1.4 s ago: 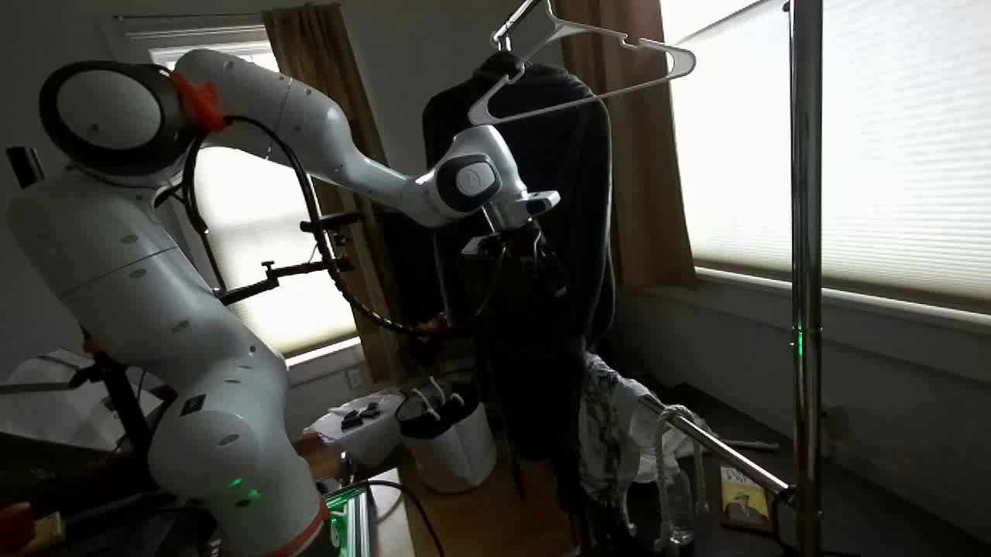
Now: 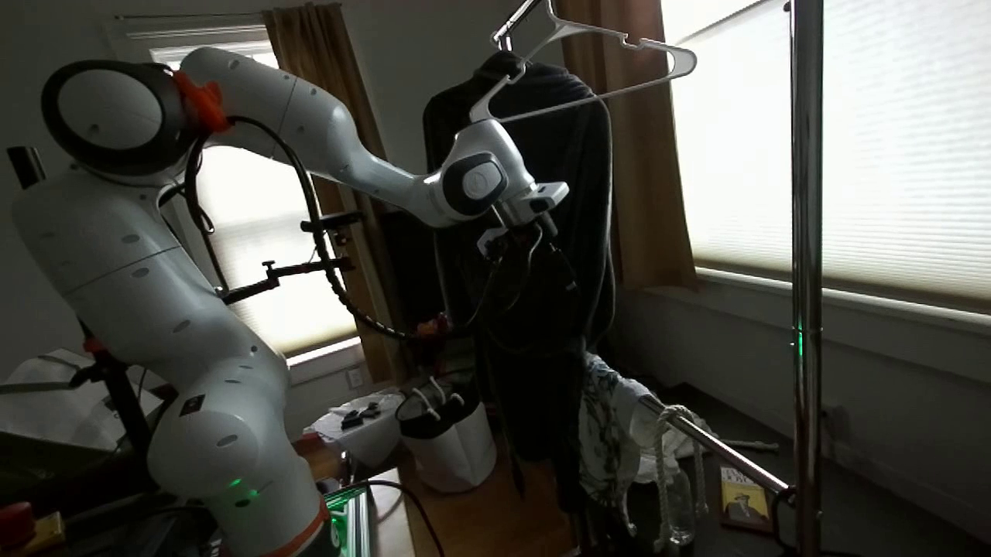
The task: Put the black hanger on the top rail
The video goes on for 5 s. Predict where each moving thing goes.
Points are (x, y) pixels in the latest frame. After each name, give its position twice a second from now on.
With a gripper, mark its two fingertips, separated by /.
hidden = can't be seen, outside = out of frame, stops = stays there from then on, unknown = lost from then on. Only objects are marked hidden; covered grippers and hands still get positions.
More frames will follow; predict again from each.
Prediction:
gripper: (579, 297)/(564, 285) (563, 300)/(551, 284) (563, 300)/(551, 284) (564, 300)/(551, 284) (564, 300)/(551, 284) (603, 336)/(594, 317) (657, 443)/(650, 420) (642, 533)/(637, 502) (634, 529)/(628, 498) outside/(602, 555) outside/(608, 544)

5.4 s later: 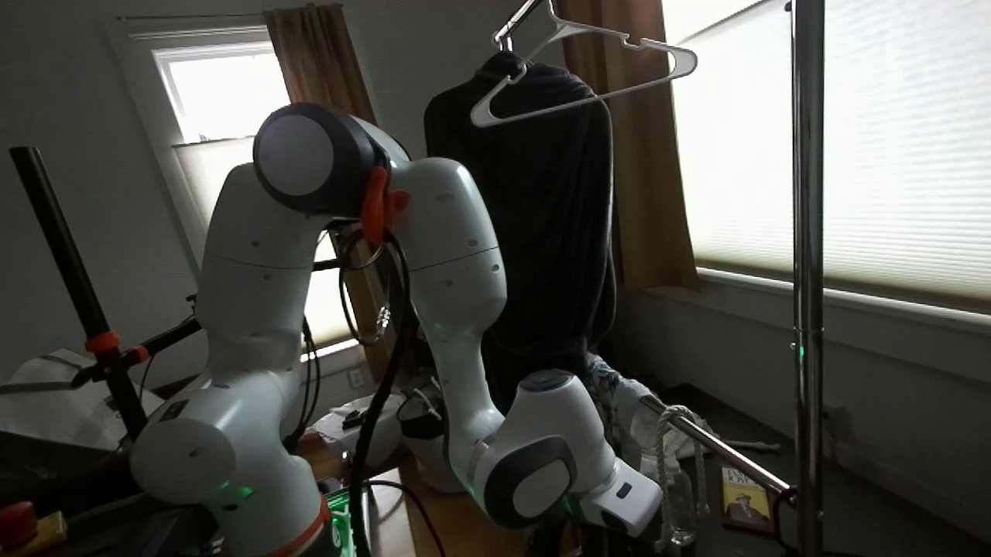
black hanger: (779, 538) (779, 538) (779, 538) (788, 534) (796, 527) (756, 520) (743, 528) hidden hidden hidden (895, 399)

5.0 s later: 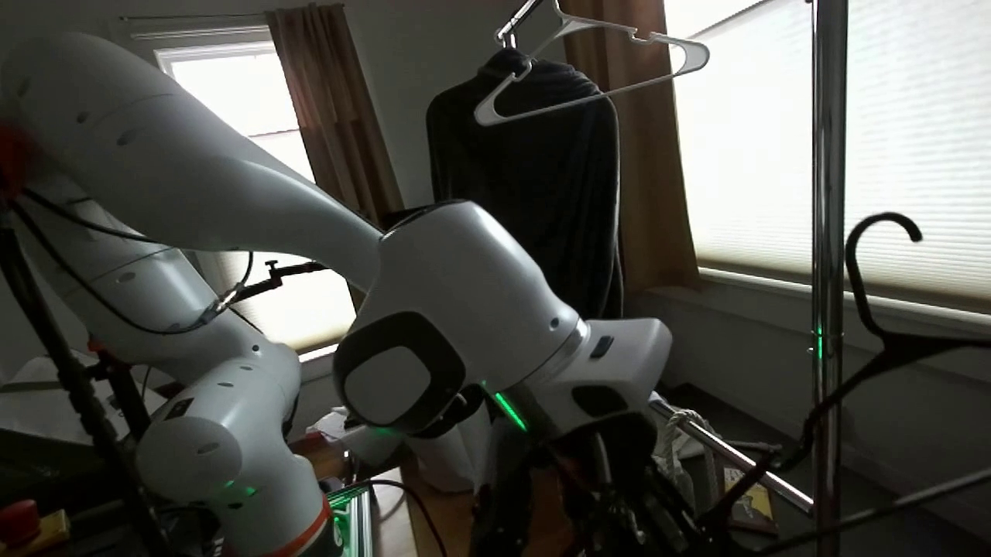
black hanger: (895, 399) (936, 214) (963, 170) hidden hidden hidden hidden hidden hidden hidden hidden
gripper: outside (860, 427)/(847, 424) (911, 350)/(897, 348) outside (915, 6)/(901, 15) outside/(884, 6) (869, 9)/(857, 15) (881, 32)/(869, 38) outside/(861, 39) outside outside/(740, 64)

